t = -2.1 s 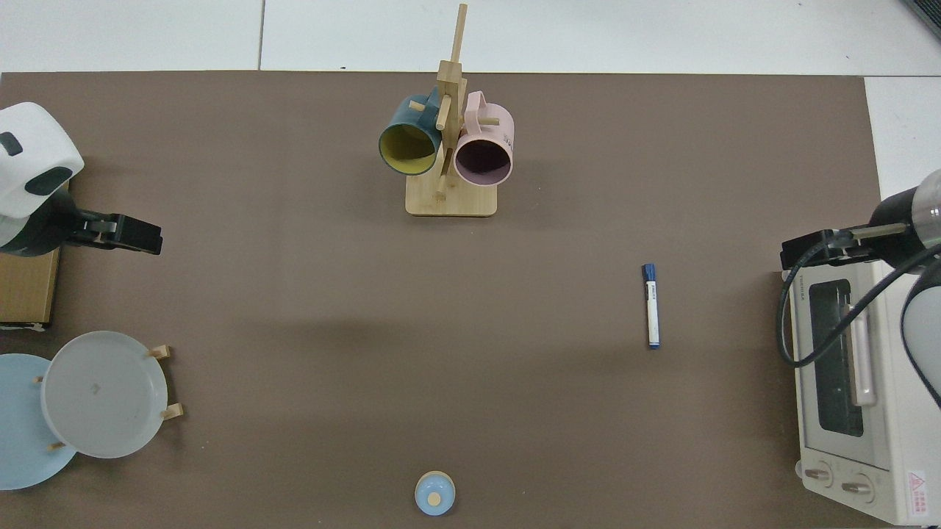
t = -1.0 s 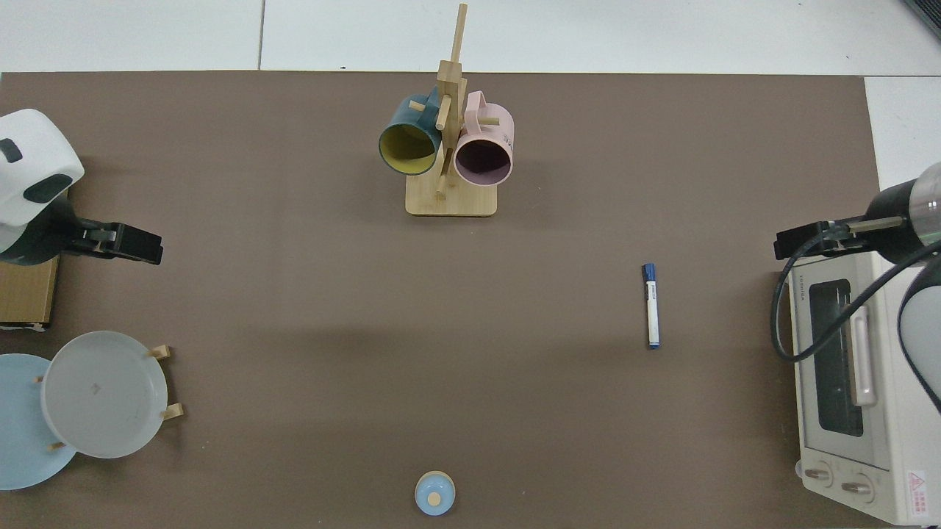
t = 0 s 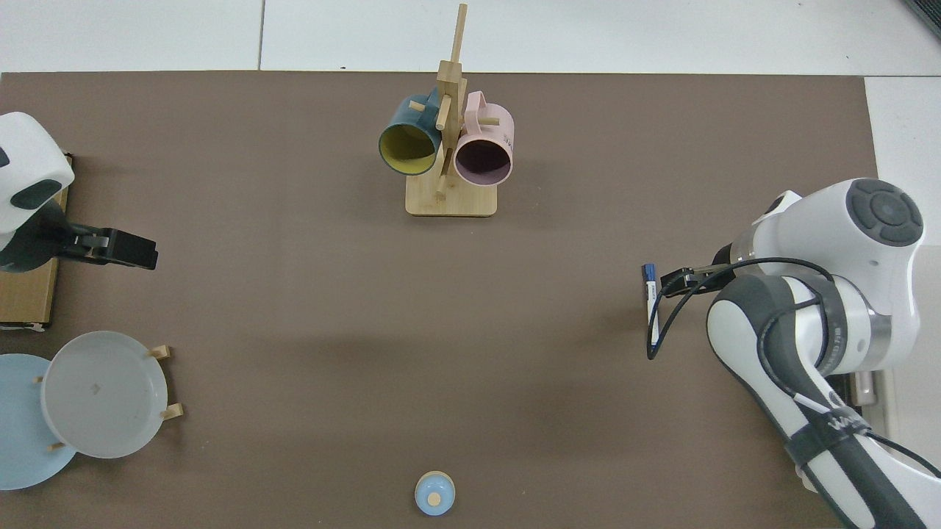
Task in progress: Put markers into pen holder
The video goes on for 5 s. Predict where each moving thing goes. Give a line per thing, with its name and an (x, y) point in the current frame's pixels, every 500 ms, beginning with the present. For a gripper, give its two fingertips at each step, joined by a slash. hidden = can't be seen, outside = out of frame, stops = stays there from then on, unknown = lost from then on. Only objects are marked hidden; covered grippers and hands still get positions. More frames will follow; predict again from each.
blue and white marker: (651, 306) (651, 306) (652, 306) (658, 306) (623, 324) (525, 297) (427, 272) (355, 268) (335, 276) (332, 277) (323, 277)
robot's left gripper: (152, 261)/(75, 253) (152, 261)/(76, 253) (153, 261)/(77, 253) (158, 261)/(82, 252) (159, 261)/(84, 252) (189, 282)/(120, 259) (202, 303)/(152, 247) (234, 308)/(220, 229) (295, 317)/(294, 241) (311, 300)/(311, 266) (310, 286)/(311, 272)
robot's right gripper: (722, 289)/(668, 293) (687, 300)/(638, 303) (680, 299)/(640, 300) (663, 298)/(654, 298) (630, 320)/(621, 317) (520, 314)/(514, 304) (429, 277)/(428, 264) (366, 276)/(367, 264) (348, 287)/(349, 275) stops

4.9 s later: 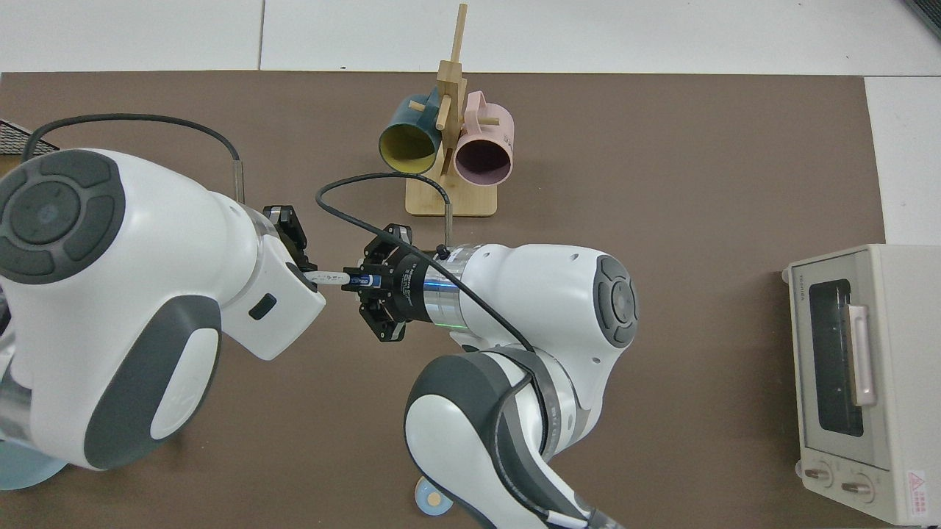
blue and white marker: (329, 278) (295, 272) (133, 256) (0, 256) hidden hidden hidden hidden hidden hidden hidden
robot's left gripper: (310, 285)/(310, 271) (267, 280)/(266, 266) (98, 266)/(96, 253) outside outside outside outside outside outside outside (99, 236)/(39, 196)
robot's right gripper: (347, 287)/(348, 274) (443, 325)/(414, 274) (641, 288)/(578, 258) (774, 233)/(701, 240) (833, 244)/(758, 255) (848, 258)/(770, 256) (853, 254)/(776, 259) (844, 255)/(770, 260) (834, 257)/(761, 261) (843, 255)/(769, 260) (846, 254)/(771, 260)

